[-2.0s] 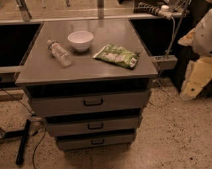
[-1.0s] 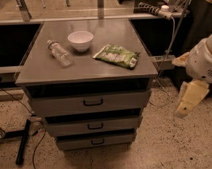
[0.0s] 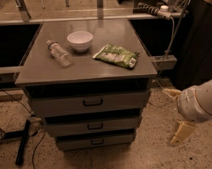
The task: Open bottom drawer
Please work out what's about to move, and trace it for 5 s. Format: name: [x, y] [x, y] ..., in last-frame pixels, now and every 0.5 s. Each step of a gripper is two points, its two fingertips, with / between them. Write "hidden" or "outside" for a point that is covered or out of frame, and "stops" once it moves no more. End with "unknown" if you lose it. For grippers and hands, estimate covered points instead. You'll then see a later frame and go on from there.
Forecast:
robot gripper with yellow fingers: [163, 90]/[170, 146] [160, 96]/[168, 147] [160, 96]/[167, 147] [158, 103]/[163, 152] [156, 110]/[159, 156] [155, 115]/[157, 159] [153, 117]/[155, 160] [150, 121]/[152, 162] [148, 125]/[149, 163] [145, 127]/[146, 164] [142, 128]/[143, 165]

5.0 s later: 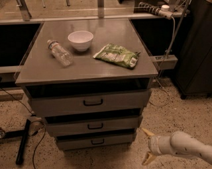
robot gripper with yellow fingers: [142, 128]/[143, 165] [135, 132]/[137, 166] [132, 134]/[135, 167] [130, 135]/[133, 167] [128, 134]/[130, 165] [126, 133]/[128, 162] [122, 131]/[124, 159] [120, 129]/[120, 154] [120, 130]/[120, 153] [121, 130]/[120, 151] [123, 131]/[119, 148]

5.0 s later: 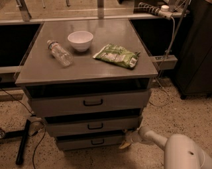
grey drawer with black handle: [96, 141] [96, 142] [96, 144] [96, 145] [96, 144] [96, 145] [96, 146] [96, 148] [96, 150] [96, 151] [96, 152]
robot gripper with yellow fingers: [123, 131]/[119, 148] [120, 133]/[118, 144] [119, 136]/[119, 146] [119, 137]/[119, 147] [119, 137]/[119, 147] [121, 137]/[120, 147] [123, 136]/[123, 149] [124, 145]/[123, 155] [124, 148]/[124, 157] [124, 149]/[125, 159] [125, 151]/[125, 160]

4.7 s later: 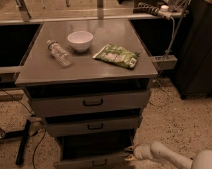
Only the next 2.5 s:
robot gripper with yellow fingers: [125, 150]/[125, 159] [125, 151]/[125, 161] [126, 153]/[126, 163] [127, 154]/[126, 165] [127, 154]/[126, 165] [128, 151]/[126, 163]

